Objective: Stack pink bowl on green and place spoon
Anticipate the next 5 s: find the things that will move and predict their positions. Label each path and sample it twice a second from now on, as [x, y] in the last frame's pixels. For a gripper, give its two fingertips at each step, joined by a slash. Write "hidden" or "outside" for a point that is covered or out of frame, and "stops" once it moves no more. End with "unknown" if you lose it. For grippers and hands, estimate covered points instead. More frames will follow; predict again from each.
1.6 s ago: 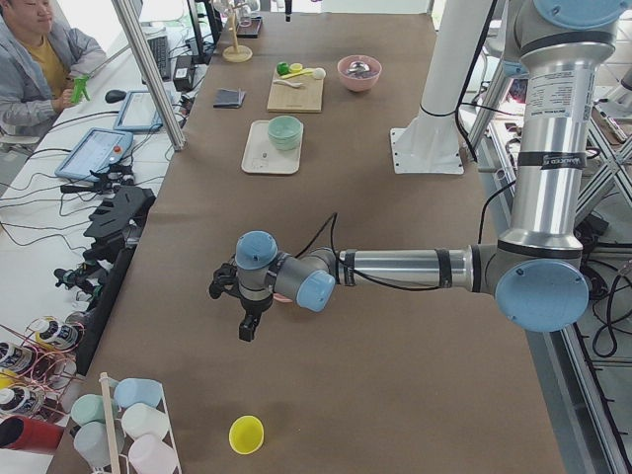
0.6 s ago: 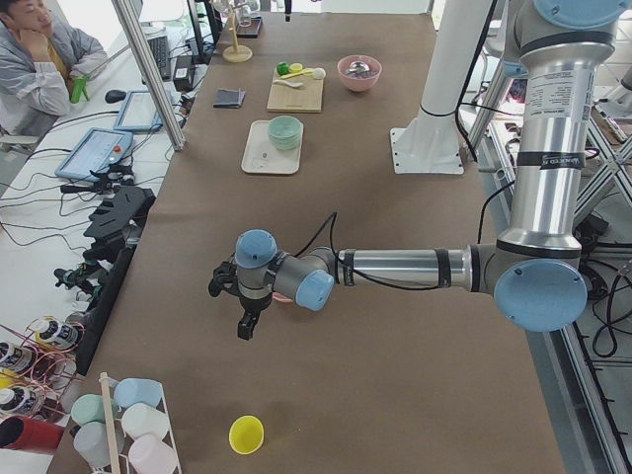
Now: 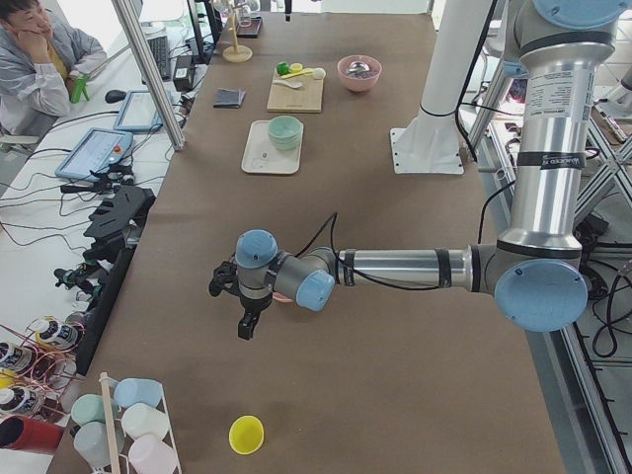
small pink bowl: [287, 290] [287, 290] [287, 290] [287, 290] [287, 290] [287, 290] [287, 290] hidden hidden hidden [273, 113]
left gripper: [242, 338]/[247, 340] [245, 338]/[250, 340] [247, 339]/[253, 340] [250, 339]/[256, 340] [254, 330]/[259, 332] [257, 322]/[262, 324] [259, 305]/[264, 307] [258, 268]/[263, 269] [257, 230]/[262, 231] [264, 170]/[268, 171] [271, 127]/[275, 128]
right gripper: [286, 22]/[289, 22] [287, 22]/[290, 22] [288, 23]/[291, 23] [288, 24]/[291, 24] [289, 25]/[292, 25] [289, 26]/[292, 26] [289, 29]/[292, 29] [289, 35]/[292, 35] [288, 41]/[291, 41] [288, 62]/[291, 62] [287, 77]/[291, 77]

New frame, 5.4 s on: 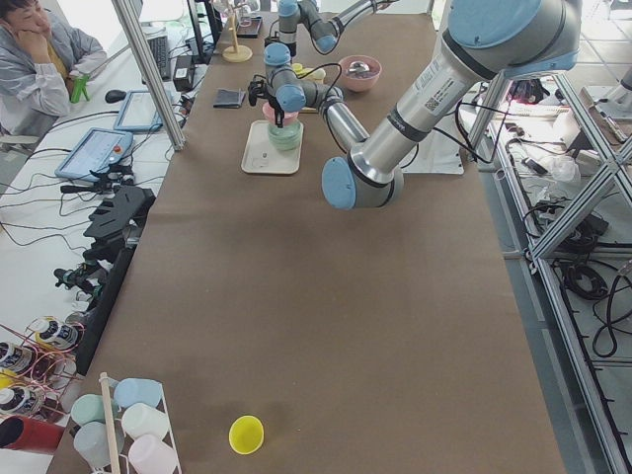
small pink bowl: [280, 113] [282, 119] [284, 126] [284, 126] [284, 126] hidden hidden hidden [284, 126] stops
left gripper: [278, 126]/[281, 127] [279, 129]/[283, 130] [281, 131]/[285, 132] [282, 138]/[286, 139] [280, 147]/[284, 148] [273, 159]/[278, 160] [266, 172]/[271, 173] [253, 210]/[259, 211] [238, 257]/[245, 259] [244, 284]/[251, 286] [250, 311]/[257, 313]
right gripper: [286, 80]/[290, 80] [286, 81]/[290, 81] [285, 82]/[289, 82] [280, 79]/[284, 79] [276, 80]/[280, 80] [276, 88]/[280, 88] [276, 97]/[280, 97] [278, 67]/[282, 67] [280, 21]/[284, 21] [282, 16]/[286, 16] [284, 12]/[287, 12]

